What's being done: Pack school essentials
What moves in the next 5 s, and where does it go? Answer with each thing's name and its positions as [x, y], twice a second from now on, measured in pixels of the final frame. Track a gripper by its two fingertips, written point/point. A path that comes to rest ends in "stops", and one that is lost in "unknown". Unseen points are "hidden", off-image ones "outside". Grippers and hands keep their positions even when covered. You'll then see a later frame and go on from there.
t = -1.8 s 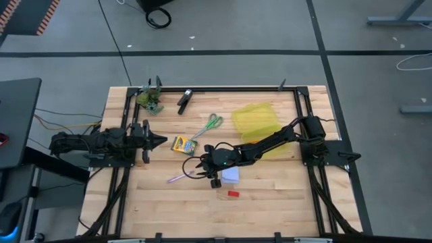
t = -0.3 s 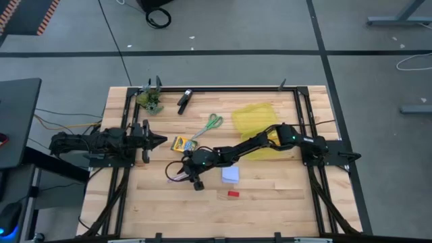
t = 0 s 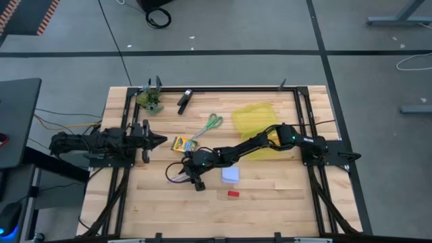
light purple pen: [180, 177] [180, 177] [180, 177] [181, 177] [181, 176] [182, 174] [189, 166] [208, 157] [234, 148] [251, 145] [261, 142]
robot's right gripper: [181, 182]/[179, 175] [185, 179]/[183, 172] [186, 177]/[185, 174] [186, 177]/[186, 175] [187, 176]/[186, 174] [186, 173]/[186, 171] [190, 167]/[190, 165] [211, 158]/[210, 155] [239, 148]/[239, 146] [255, 146]/[255, 143] [264, 144]/[264, 142]

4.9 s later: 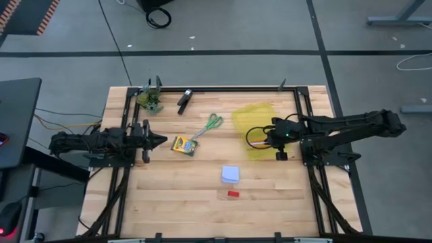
robot's right gripper: [264, 144]/[264, 142] [265, 142]/[265, 140] [264, 143]/[265, 140] [265, 140]/[264, 137] [260, 138]/[260, 133] [240, 129]/[241, 124] [229, 129]/[231, 124] [219, 124]/[220, 119] [214, 122]/[213, 116] [213, 124]/[211, 118] [216, 124]/[215, 118]

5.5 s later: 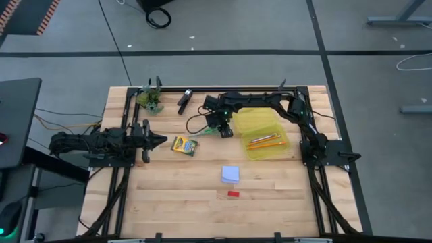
green-handled scissors: [208, 131] [207, 133] [207, 134] [207, 134] [210, 129] [220, 131] [242, 138] [258, 141] [267, 143] stops
robot's right gripper: [220, 132]/[218, 126] [216, 135]/[214, 129] [216, 138]/[215, 132] [217, 138]/[216, 135] [219, 132]/[218, 128] [228, 132]/[227, 128] [256, 140]/[254, 136] [274, 142]/[272, 138] [283, 143]/[281, 139] [282, 143]/[280, 139] [278, 144]/[276, 141]

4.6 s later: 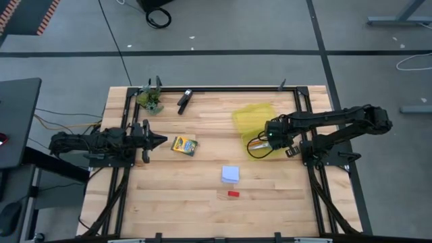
robot's right gripper: [280, 143]/[278, 139] [279, 145]/[277, 141] [280, 147]/[277, 141] [265, 142]/[263, 136] [245, 149]/[244, 143] [228, 163]/[225, 157] [219, 180]/[215, 173] [220, 193]/[220, 185] [224, 197]/[225, 189] [229, 197]/[230, 189] [231, 197]/[232, 191]

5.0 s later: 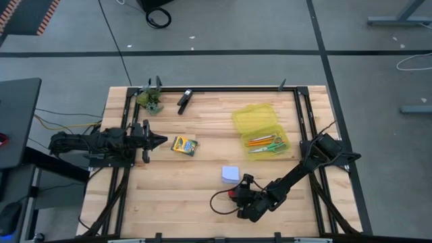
red eraser: [234, 194] [235, 192] [243, 182] [249, 167] hidden hidden hidden hidden hidden [254, 148] [254, 148]
robot's right gripper: [231, 197]/[232, 191] [232, 197]/[232, 194] [240, 184]/[241, 181] [250, 161]/[252, 158] [253, 146]/[255, 144] [251, 148]/[256, 144] [245, 144]/[249, 139] [230, 148]/[233, 142] [210, 152]/[214, 139] [190, 153]/[194, 136] [184, 153]/[189, 137]

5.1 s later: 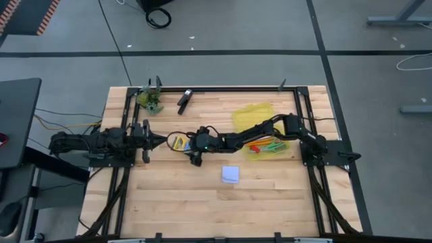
yellow crayon box: [184, 146] [185, 146] [185, 145] [185, 144] [187, 141] [192, 140] [201, 141] [210, 141] [221, 141] [244, 142] [250, 140]
robot's right gripper: [185, 153]/[190, 138] [187, 154]/[191, 138] [190, 154]/[194, 140] [191, 154]/[194, 140] [192, 150]/[195, 135] [194, 149]/[197, 134] [195, 151]/[198, 136] [204, 148]/[208, 134] [227, 150]/[231, 135] [248, 152]/[253, 138] [256, 150]/[261, 137]

